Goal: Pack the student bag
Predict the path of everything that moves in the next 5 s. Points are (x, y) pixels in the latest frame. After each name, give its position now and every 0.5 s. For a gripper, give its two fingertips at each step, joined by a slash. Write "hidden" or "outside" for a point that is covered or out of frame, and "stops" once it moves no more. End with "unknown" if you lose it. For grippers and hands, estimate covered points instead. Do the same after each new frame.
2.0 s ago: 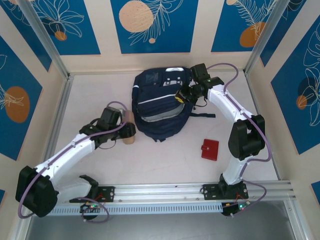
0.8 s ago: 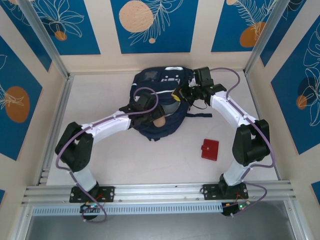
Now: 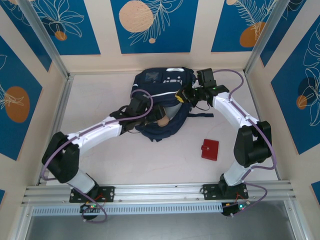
navy blue backpack: (162, 102) (166, 104) (170, 105) (172, 105) (172, 105) (171, 105) (168, 108) (166, 109) (166, 108) (167, 106) (169, 105)
tan oblong case: (159, 113) (165, 115) (170, 116) (174, 117) (174, 117) (174, 115) (169, 108) (169, 105) (172, 106) hidden hidden
left gripper: (165, 111)/(154, 116) (161, 119)/(154, 121) (165, 115)/(161, 117) (169, 111)/(167, 112) (167, 105)/(165, 106) (165, 98)/(163, 100) (160, 100)/(158, 101) (160, 102)/(158, 104) (166, 105)/(164, 106) (169, 106)/(166, 107) (162, 106)/(155, 107)
right gripper: (175, 95)/(177, 97) (184, 97)/(186, 101) (188, 97)/(190, 100) (192, 96)/(195, 101) (185, 105)/(191, 113) (175, 117)/(181, 124) (171, 110)/(175, 116) (170, 108)/(174, 114) (173, 112)/(177, 117) (177, 113)/(181, 118) (174, 122)/(184, 129)

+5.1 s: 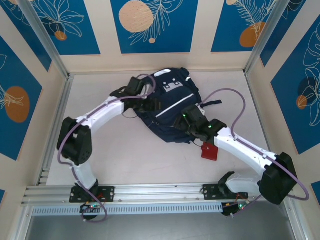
navy blue backpack: (169, 105) (170, 105) (170, 105) (170, 105) (170, 105) (170, 105) (170, 105) (170, 104) (169, 104) (165, 104) (160, 103)
left gripper: (161, 106)/(153, 107) (153, 108)/(147, 113) (149, 110)/(144, 116) (149, 111)/(145, 115) (149, 111)/(145, 115) (148, 111)/(145, 115) (147, 112)/(144, 116) (149, 112)/(146, 115) (149, 112)/(147, 114) (145, 112)/(143, 115) (140, 112)/(137, 116)
right gripper: (174, 124)/(184, 131) (162, 124)/(171, 131) (153, 122)/(161, 129) (146, 119)/(152, 126) (141, 117)/(146, 123) (142, 118)/(145, 122) (145, 118)/(147, 121) (151, 119)/(153, 122) (162, 124)/(165, 126) (162, 125)/(164, 127) (150, 122)/(153, 123)

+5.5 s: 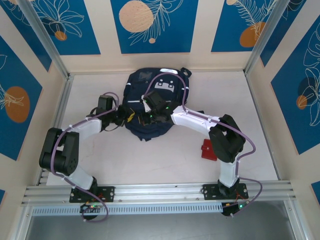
navy blue backpack: (155, 102) (155, 102) (152, 103) (150, 107) stops
left gripper: (134, 113)/(131, 117) (134, 115)/(132, 118) (133, 116)/(130, 118) (128, 119)/(126, 122) (126, 116)/(119, 120) (126, 116)/(119, 119) (128, 114)/(120, 117) (132, 112)/(124, 115) (139, 108)/(133, 111) (147, 104)/(142, 106) (152, 101)/(148, 104)
right gripper: (139, 119)/(142, 120) (163, 124)/(166, 125) (174, 109)/(176, 111) (175, 99)/(178, 100) (163, 104)/(169, 104) (155, 106)/(162, 106) (160, 114)/(166, 114) (162, 119)/(169, 120) (162, 122)/(169, 123) (162, 124)/(169, 126) (159, 126)/(166, 127)

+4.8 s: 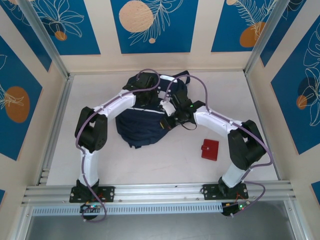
navy blue backpack: (150, 108) (149, 107) (149, 107) (149, 107) (149, 107) (147, 107) (149, 108) (154, 111) (156, 109) (157, 104) (157, 104)
left gripper: (152, 102)/(147, 104) (153, 101)/(149, 103) (149, 106)/(142, 109) (152, 115)/(146, 118) (156, 125)/(150, 126) (152, 128)/(146, 129) (152, 128)/(147, 130) (161, 130)/(155, 131) (154, 128)/(149, 129) (139, 123)/(135, 124) (136, 119)/(132, 121)
right gripper: (162, 125)/(169, 127) (155, 127)/(162, 127) (162, 110)/(173, 119) (162, 113)/(169, 119) (162, 115)/(166, 119) (165, 111)/(168, 115) (168, 108)/(174, 115) (169, 114)/(174, 121) (172, 113)/(174, 117) (174, 106)/(176, 109) (186, 115)/(192, 121)

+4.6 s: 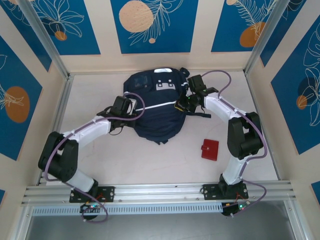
red wallet: (210, 149) (210, 149) (210, 149) (206, 151) (200, 153) (193, 155) (188, 156) (184, 156) (187, 147) (193, 134) (187, 128)
left gripper: (136, 122)/(132, 124) (136, 118)/(132, 120) (137, 114)/(131, 116) (137, 113)/(132, 115) (138, 113)/(132, 115) (139, 113)/(133, 115) (140, 113)/(135, 116) (143, 113)/(137, 116) (153, 116)/(146, 117) (165, 118)/(158, 118) (161, 111)/(157, 110)
right gripper: (175, 104)/(177, 107) (188, 117)/(195, 124) (202, 130)/(214, 140) (202, 138)/(218, 149) (194, 143)/(212, 152) (187, 148)/(205, 156) (184, 151)/(199, 156) (186, 152)/(193, 155) (191, 144)/(194, 146) (196, 131)/(198, 134) (192, 126)/(194, 129)

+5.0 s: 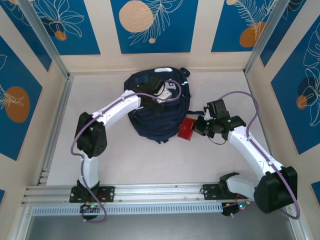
navy blue backpack: (158, 104) (162, 107) stops
red wallet: (187, 128) (175, 113) (163, 104) hidden hidden hidden hidden hidden hidden hidden hidden
left gripper: (161, 111)/(157, 110) (165, 105)/(162, 106) (167, 102)/(165, 104) (171, 103)/(163, 104) (154, 127)/(147, 128) (153, 130)/(146, 131) (152, 130)/(146, 131) (151, 129)/(147, 131) (152, 130)/(148, 131) (157, 134)/(150, 137) (158, 130)/(151, 133)
right gripper: (192, 127)/(194, 129) (181, 112)/(182, 115) (168, 104)/(170, 107) (182, 107)/(191, 121) (180, 109)/(194, 121) (174, 112)/(189, 124) (173, 113)/(186, 125) (171, 115)/(183, 125) (168, 117)/(179, 125) (164, 116)/(170, 121) (167, 113)/(169, 116)

